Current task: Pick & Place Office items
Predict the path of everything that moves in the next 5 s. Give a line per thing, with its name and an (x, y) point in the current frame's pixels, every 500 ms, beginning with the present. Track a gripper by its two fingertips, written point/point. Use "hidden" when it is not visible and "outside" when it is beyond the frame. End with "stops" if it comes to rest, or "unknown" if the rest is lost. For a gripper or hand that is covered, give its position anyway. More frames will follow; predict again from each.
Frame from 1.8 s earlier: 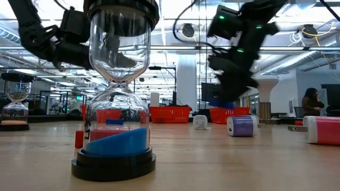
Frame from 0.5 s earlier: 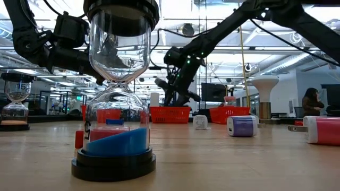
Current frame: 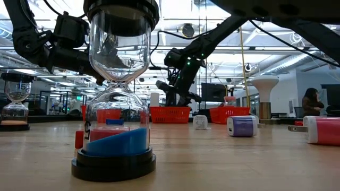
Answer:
robot's left gripper: (136, 76)/(136, 76) (136, 77)/(136, 77) (135, 79)/(136, 79) (136, 80)/(136, 79) (137, 77)/(137, 76) (146, 75)/(146, 75) (156, 59)/(156, 59) (153, 41)/(153, 40) (175, 63)/(176, 62) (197, 76)/(211, 69) (201, 85)/(220, 79)
robot's right gripper: (166, 111)/(173, 113) (164, 111)/(175, 114) (168, 92)/(173, 93) (178, 92)/(179, 92) (200, 83)/(201, 83) (212, 76)/(212, 76) stops

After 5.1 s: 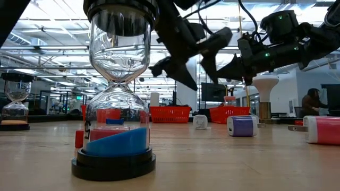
green and white USB charger: (200, 122) (200, 122) (197, 121) (194, 121) (193, 121) (193, 121) (193, 121) (191, 121) (183, 121) (177, 122) (172, 122)
robot's left gripper: (200, 90)/(219, 84) (193, 110)/(213, 106) (188, 123)/(208, 121) (188, 121)/(193, 121) (181, 103)/(184, 103) (188, 98)/(196, 104) (196, 106)/(196, 111) (196, 118)/(196, 122) (181, 125)/(181, 127) (159, 119)/(162, 120) (176, 115)/(184, 114)

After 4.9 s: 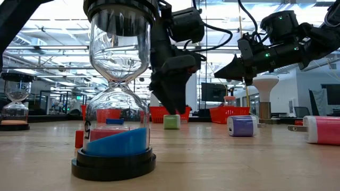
green and white USB charger: (172, 122) (172, 122) (172, 122) (172, 122) (197, 106) (187, 111) (177, 116) (169, 119) (166, 120) stops
robot's left gripper: (175, 116)/(183, 114) (179, 115)/(184, 116) (179, 117)/(184, 118) (179, 123)/(182, 124) (201, 104)/(207, 104) (185, 102)/(191, 100) (175, 111)/(180, 110) (171, 116)/(177, 115) (171, 118)/(178, 118) (169, 115)/(177, 115) (160, 94)/(170, 89)

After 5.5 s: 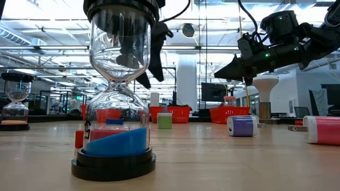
green and white USB charger: (165, 121) (165, 121) (165, 121) (165, 121) (165, 121) (155, 102) hidden hidden hidden hidden hidden
robot's left gripper: (151, 88)/(163, 81) (147, 84)/(160, 77) (162, 95)/(174, 90) (160, 108)/(171, 109) (159, 117)/(168, 118) (157, 106)/(162, 106) (121, 73)/(127, 73) (101, 103)/(106, 104) (100, 108)/(106, 109) (108, 111)/(114, 111) (105, 115)/(114, 115)

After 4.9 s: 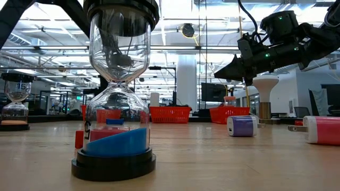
robot's left gripper: (106, 115)/(113, 115) (108, 111)/(117, 111) (115, 83)/(121, 83) (150, 65)/(150, 65) (170, 60)/(171, 60) (176, 49)/(176, 48) (175, 44)/(176, 44) (181, 51)/(182, 50) (182, 56)/(183, 55) (205, 74)/(206, 73) (188, 74)/(188, 74)

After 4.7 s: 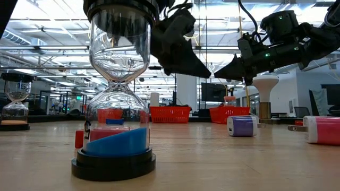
red USB flash drive: (305, 124) (305, 124) (305, 124) (305, 124) (305, 124) (295, 118) (243, 91) (186, 85) (178, 102) (174, 106) hidden
robot's left gripper: (210, 75)/(210, 75) (177, 71)/(177, 70) (161, 70)/(161, 70) (159, 77)/(160, 76) (161, 75)/(161, 74) (159, 75)/(159, 74) (140, 76)/(140, 75) stops
robot's right gripper: (214, 75)/(214, 75) (213, 70)/(213, 70) (212, 75)/(212, 75) (266, 91)/(268, 91) (299, 117)/(317, 115) (295, 127)/(307, 126) (224, 83)/(231, 87) (175, 82)/(181, 86) (170, 100)/(176, 103) (167, 109)/(174, 112) (166, 110)/(173, 113)

